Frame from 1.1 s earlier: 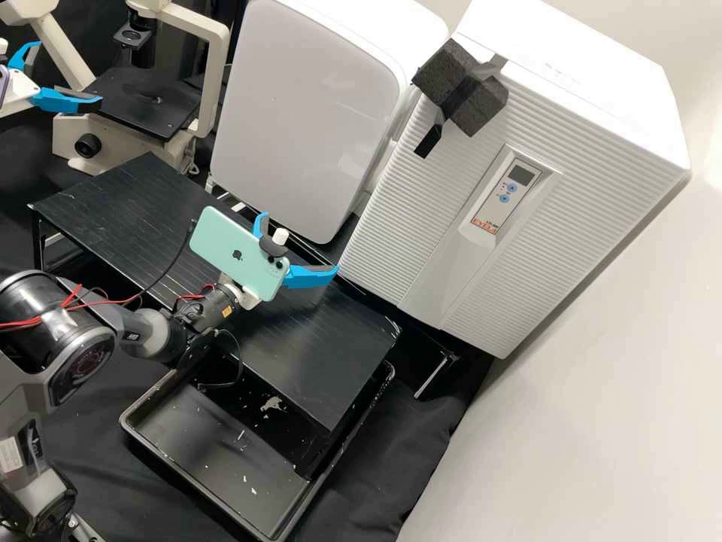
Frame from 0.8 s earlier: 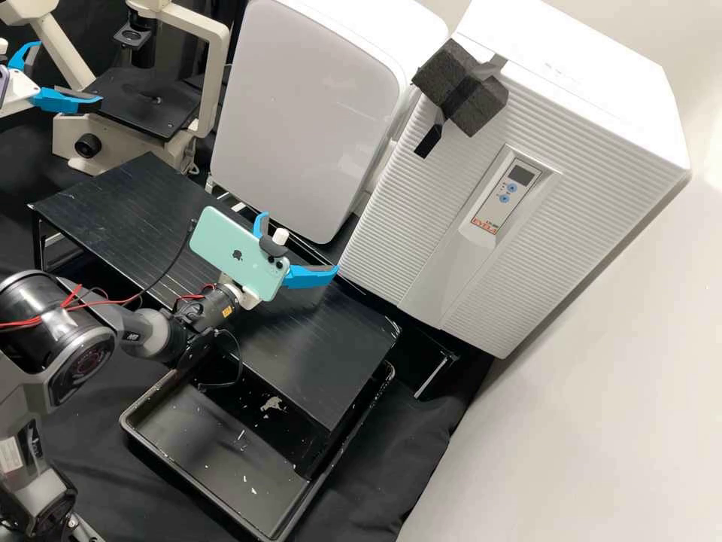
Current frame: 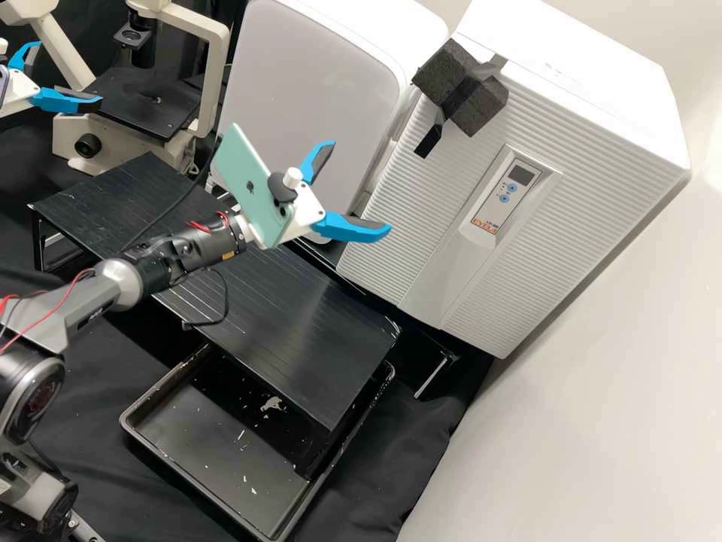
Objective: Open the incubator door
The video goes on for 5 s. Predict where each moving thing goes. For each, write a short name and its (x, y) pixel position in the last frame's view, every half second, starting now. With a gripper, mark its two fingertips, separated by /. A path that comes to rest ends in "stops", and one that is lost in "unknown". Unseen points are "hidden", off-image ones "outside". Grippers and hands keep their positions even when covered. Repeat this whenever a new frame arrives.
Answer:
white ribbed incubator door: (498, 208) (498, 208) (498, 208) (498, 208) (498, 208) (498, 208) (498, 208) (497, 209) (497, 212) (500, 226) (516, 268)
right gripper: (335, 142)/(390, 227) (360, 126)/(396, 218) (389, 155)/(414, 244) (390, 157)/(417, 246) (390, 157)/(416, 234) (389, 158)/(414, 218) (389, 158)/(410, 203) (388, 161)/(404, 194) (385, 170)/(397, 194) (386, 205)/(394, 227) (402, 273)/(403, 298)

